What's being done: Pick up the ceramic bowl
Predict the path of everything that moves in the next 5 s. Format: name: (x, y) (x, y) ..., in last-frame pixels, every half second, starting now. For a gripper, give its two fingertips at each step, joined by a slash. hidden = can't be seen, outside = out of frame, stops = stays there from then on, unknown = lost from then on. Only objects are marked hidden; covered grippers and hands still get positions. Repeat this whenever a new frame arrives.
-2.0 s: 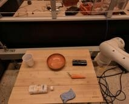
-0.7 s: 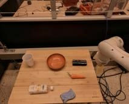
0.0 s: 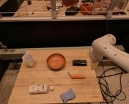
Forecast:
robot's right gripper: (93, 70)/(89, 55) (91, 68)/(86, 54) (89, 67)/(84, 54) (88, 67)/(81, 53) (86, 66)/(79, 53) (84, 65)/(77, 53) (83, 64)/(74, 53) (81, 64)/(72, 53) (81, 63)/(71, 54) (79, 63)/(69, 54) (78, 63)/(67, 55)

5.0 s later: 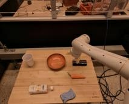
robot's right gripper: (78, 63)/(67, 55) (76, 63)/(65, 56) (74, 64)/(63, 57) (73, 65)/(62, 59) (72, 66)/(61, 60) (71, 67)/(60, 61) (70, 67)/(60, 61) (69, 66)/(61, 62) (66, 65)/(63, 63) (65, 64)/(64, 63) (65, 63)/(64, 62)

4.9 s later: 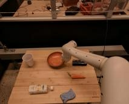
orange ceramic bowl: (56, 60) (56, 59) (55, 59) (54, 59) (53, 59) (52, 59) (51, 59) (50, 58) (50, 57) stops
robot's right gripper: (65, 63)/(64, 63) (64, 63)/(63, 62) (64, 63)/(62, 62) (62, 62)/(61, 62) (62, 62)/(60, 61) (60, 62)/(59, 61) (60, 61)/(58, 61) (58, 60)/(58, 60) stops

